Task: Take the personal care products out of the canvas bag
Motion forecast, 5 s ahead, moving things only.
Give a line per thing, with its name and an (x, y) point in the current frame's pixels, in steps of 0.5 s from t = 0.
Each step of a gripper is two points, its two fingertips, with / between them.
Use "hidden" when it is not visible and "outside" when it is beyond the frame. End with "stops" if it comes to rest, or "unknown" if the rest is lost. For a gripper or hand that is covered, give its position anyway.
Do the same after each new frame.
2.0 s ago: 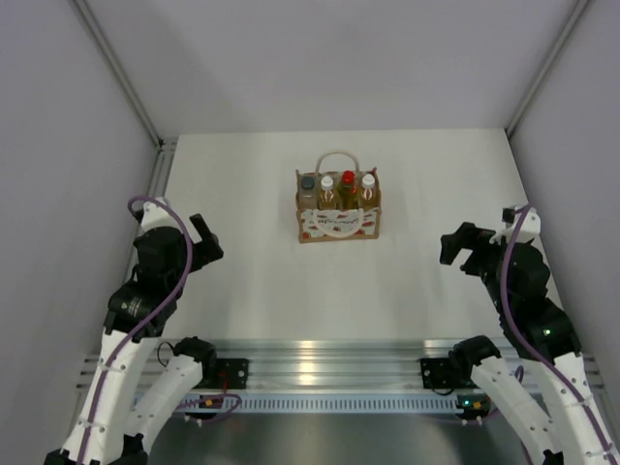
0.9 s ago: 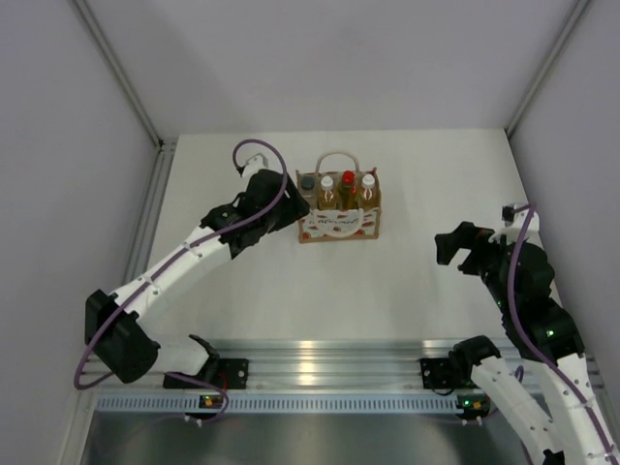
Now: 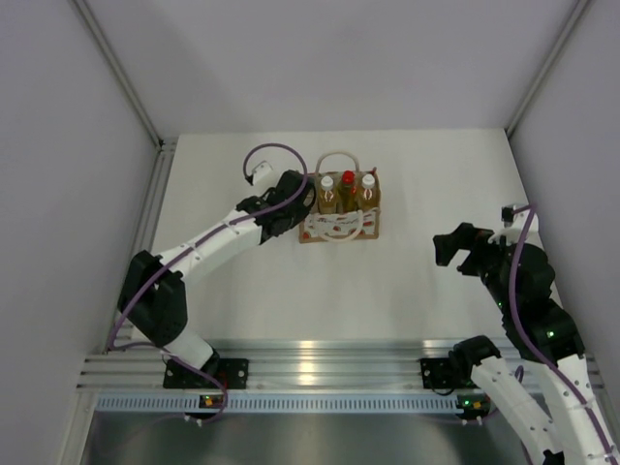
robot's left gripper: (298, 212)/(301, 209) (301, 213)/(303, 212) (300, 217)/(302, 216) (301, 219)/(302, 217) (302, 222)/(303, 221) stops
robot's right gripper: (435, 237)/(470, 241) (429, 236)/(464, 240) (405, 224)/(434, 228) (355, 198)/(378, 196) (315, 188)/(335, 186) (300, 187)/(319, 186) (299, 187)/(315, 186) stops

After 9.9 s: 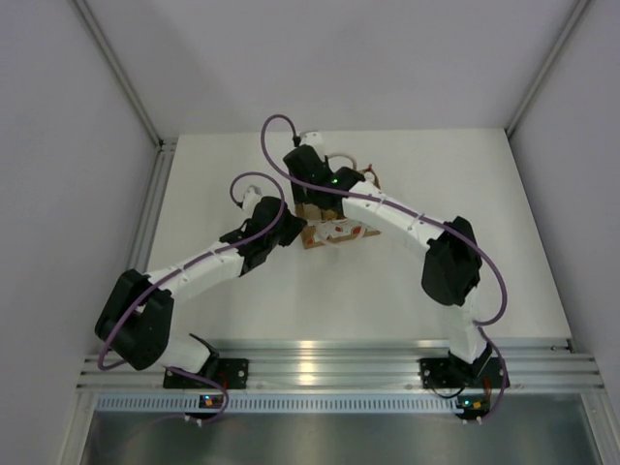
clear bottle with dark cap: (310, 199) (318, 181) (389, 146) (413, 195) (418, 259) (407, 262) stops
robot's right gripper: (300, 191)/(314, 188) (306, 167)/(321, 164) (370, 122)/(387, 123) (436, 185)/(452, 188) (412, 246)/(427, 245) (401, 250)/(416, 247) (393, 228)/(422, 224) (356, 202)/(376, 199) (321, 192)/(340, 188) (315, 193)/(334, 189) (316, 200)/(332, 196)

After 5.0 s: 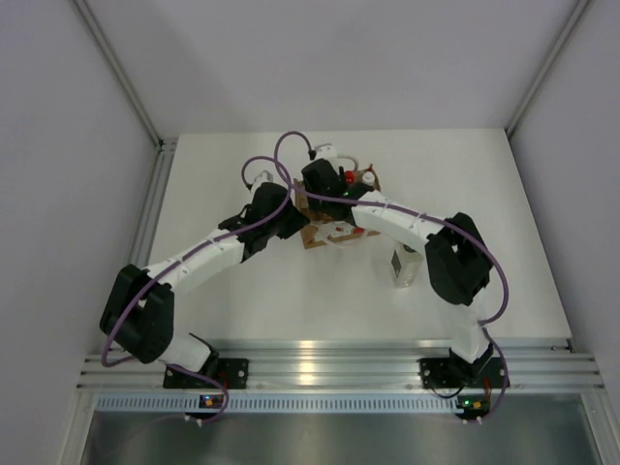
amber bottle with white cap: (329, 202) (330, 202) (337, 199) (351, 194) (419, 178) (443, 233) (437, 255) stops
robot's left gripper: (307, 221)/(309, 220) (307, 221)/(309, 220) (308, 221)/(309, 220) (308, 221)/(309, 220) (307, 221)/(309, 220) (308, 221)/(309, 220) (308, 220)/(309, 219) (307, 220)/(310, 218) (307, 220)/(311, 218) (304, 222)/(315, 215) (280, 208)/(307, 194)
robot's right gripper: (316, 200)/(332, 197) (317, 201)/(332, 198) (319, 190)/(335, 186) (333, 180)/(352, 175) (423, 153)/(444, 153) (443, 228)/(461, 229) (427, 244)/(444, 244) (427, 245)/(444, 245) (428, 220)/(450, 220) (363, 191)/(383, 185) (339, 182)/(359, 177)

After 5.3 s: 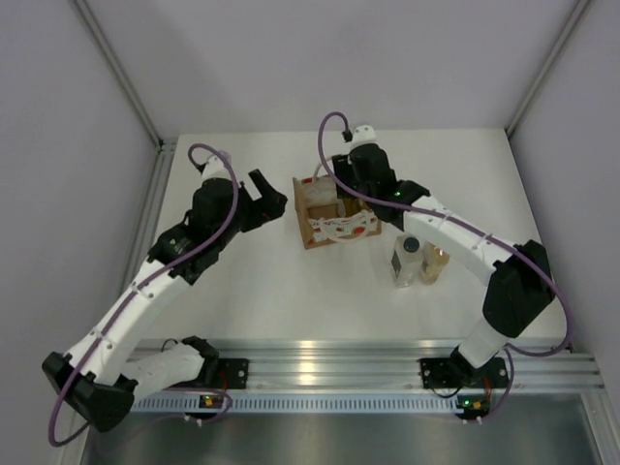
yellow bottle with red cap: (348, 198) (348, 198) (348, 198) (348, 198) (348, 198) (345, 199) (348, 191) (353, 184) (383, 167) (426, 183) (448, 197)
robot's left gripper: (253, 210)/(284, 197) (210, 240)/(246, 236) (187, 256)/(224, 248) (186, 259)/(223, 249) (186, 259)/(223, 249) (184, 260)/(220, 250) (182, 261)/(218, 250) (179, 262)/(215, 251) stops
robot's right gripper: (338, 181)/(356, 176) (336, 186)/(353, 181) (335, 186)/(351, 182) (332, 185)/(350, 181) (332, 191)/(347, 188) (328, 193)/(344, 189) (327, 185)/(342, 180) (331, 166)/(348, 160) (371, 138)/(390, 134) (453, 155)/(472, 156) (436, 180)/(452, 180)

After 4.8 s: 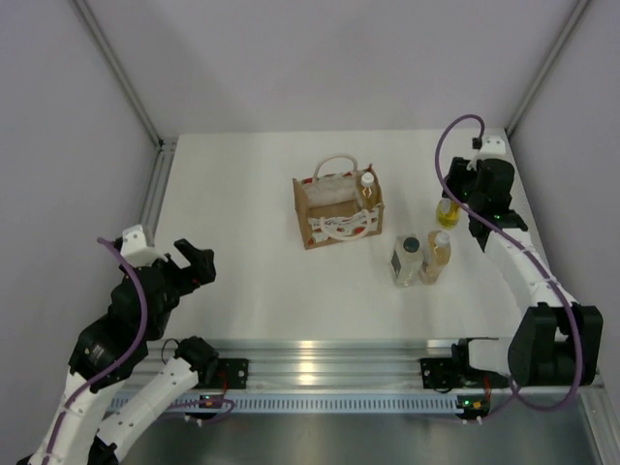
yellow bottle with red cap: (453, 199) (436, 194) (429, 191) stops
robot's right gripper: (447, 178)/(463, 179) (420, 179)/(434, 178) (417, 175)/(431, 172) (414, 165)/(444, 161) (366, 141)/(394, 134) (353, 172)/(374, 167) (351, 183)/(369, 179) (350, 185)/(370, 180) (351, 188)/(370, 183) (353, 193)/(368, 189) (355, 194)/(370, 190)

